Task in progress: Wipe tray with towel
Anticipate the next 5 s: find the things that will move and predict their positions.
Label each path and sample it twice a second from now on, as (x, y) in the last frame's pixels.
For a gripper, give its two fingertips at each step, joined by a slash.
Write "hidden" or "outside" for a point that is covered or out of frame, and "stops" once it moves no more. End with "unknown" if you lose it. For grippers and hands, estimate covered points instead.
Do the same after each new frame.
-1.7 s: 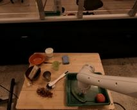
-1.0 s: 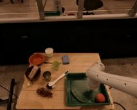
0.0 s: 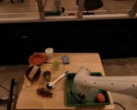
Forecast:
dark green towel: (82, 97) (82, 95) (82, 93) (82, 93) (86, 94) (85, 91) (84, 94) (86, 96) (89, 93) (86, 93) (85, 94)
robot's right gripper: (84, 95)/(83, 94) (93, 94)/(92, 93) (89, 88)/(89, 88) (85, 92)/(84, 92) (91, 93)/(90, 92) (90, 87)/(90, 87) (84, 93)/(84, 92) (90, 97)/(89, 96) (94, 91)/(93, 91) (87, 92)/(86, 91) (88, 95)/(87, 94)

